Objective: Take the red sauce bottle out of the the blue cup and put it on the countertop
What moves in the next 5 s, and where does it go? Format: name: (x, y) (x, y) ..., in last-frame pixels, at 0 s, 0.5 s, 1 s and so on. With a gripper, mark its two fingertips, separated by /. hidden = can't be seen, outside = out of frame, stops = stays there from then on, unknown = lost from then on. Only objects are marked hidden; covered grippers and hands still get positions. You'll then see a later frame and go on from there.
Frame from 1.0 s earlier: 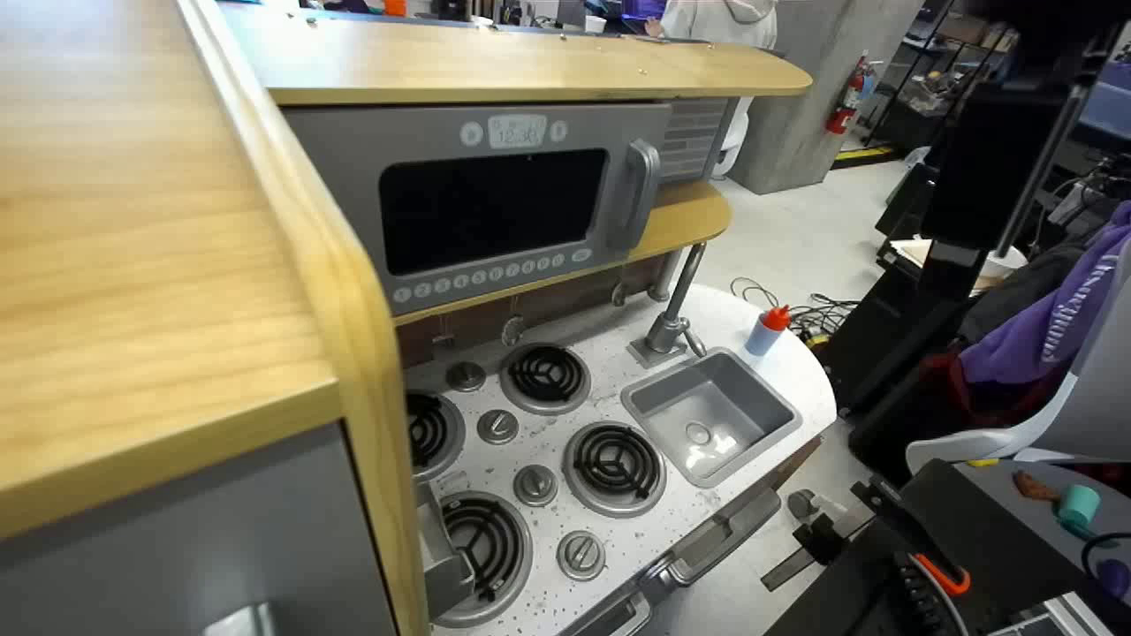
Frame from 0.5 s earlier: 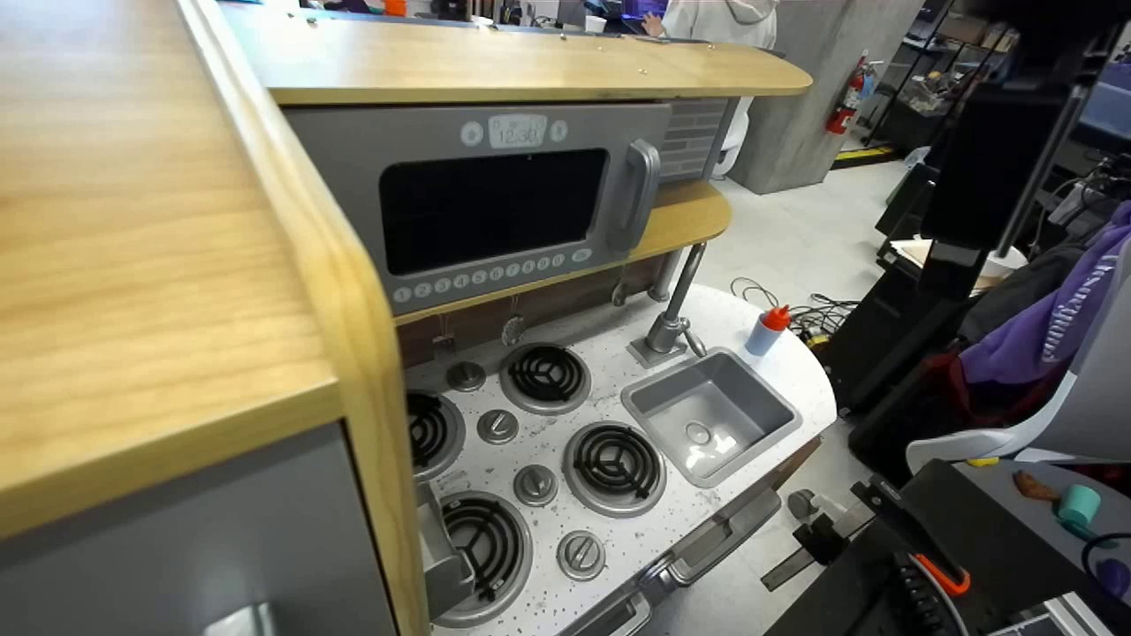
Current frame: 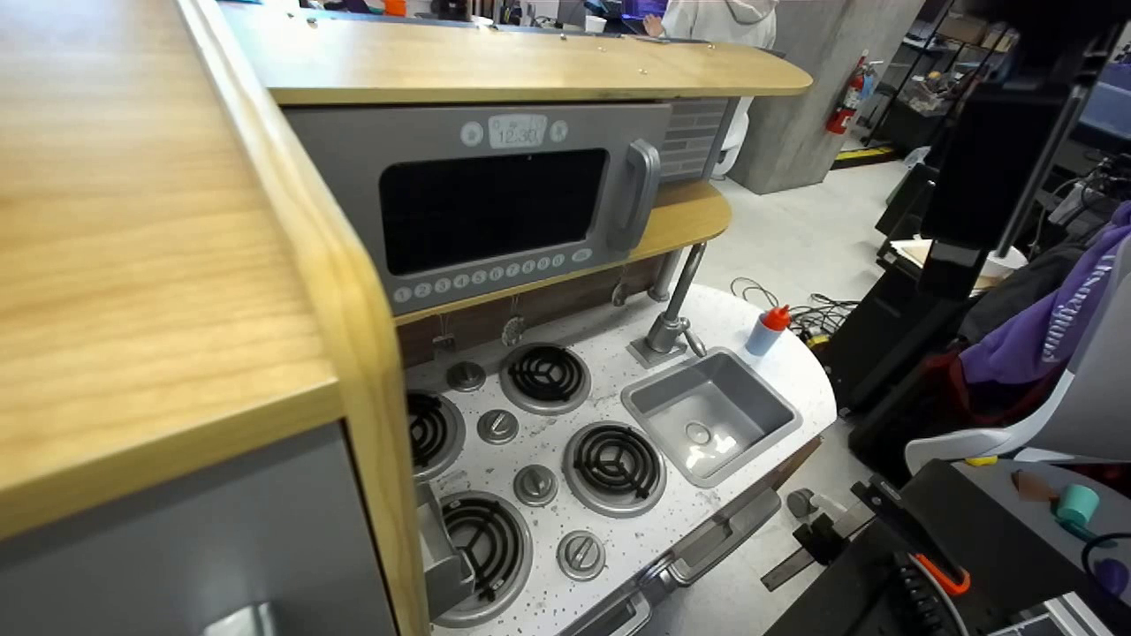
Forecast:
gripper: (993, 209)/(946, 285) (992, 211)/(946, 278) (945, 206)/(898, 232) (872, 249)/(825, 260) (841, 274)/(802, 285) (827, 276)/(793, 290) (799, 287)/(768, 303) (788, 292)/(758, 308) (789, 298)/(759, 314) (800, 301)/(770, 318) (798, 310)/(768, 327)

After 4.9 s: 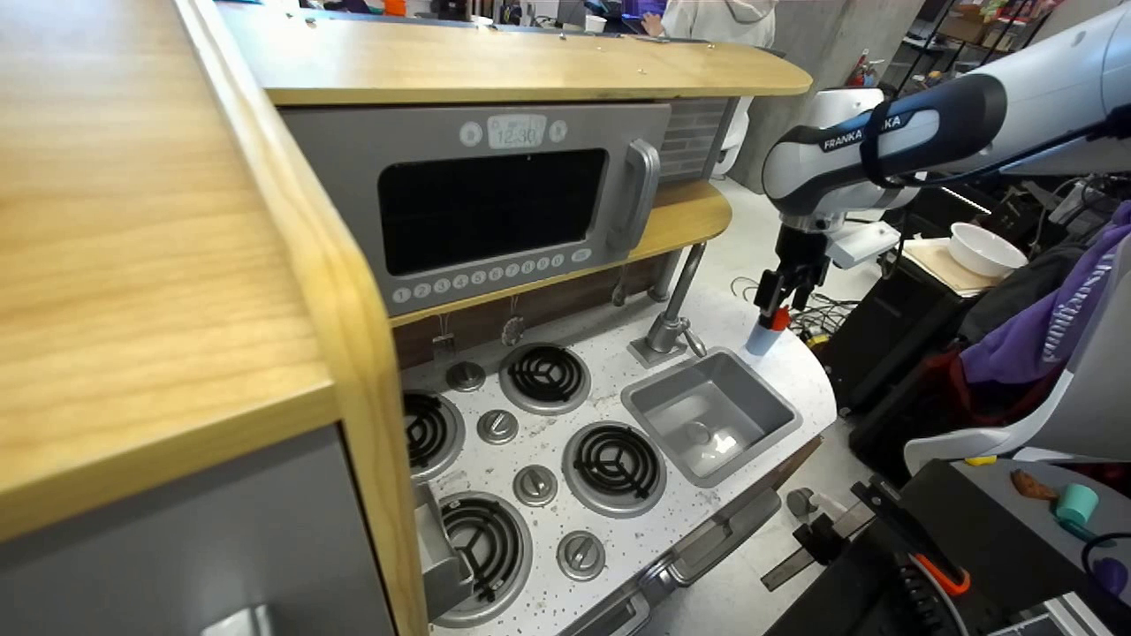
red sauce bottle: (769, 329) (769, 329) (769, 329) (778, 314) (801, 288) (821, 281) (834, 317) (829, 344) (828, 358) (827, 373) (827, 382)
gripper: (799, 309)/(768, 326) (790, 312)/(765, 327) (782, 319)/(770, 326) (795, 294)/(783, 302) (831, 258)/(821, 267) (835, 265)/(826, 274) (848, 295)/(839, 304) (848, 328)/(837, 337) (853, 349)/(840, 357) (846, 370)/(832, 378) (849, 350)/(820, 364)

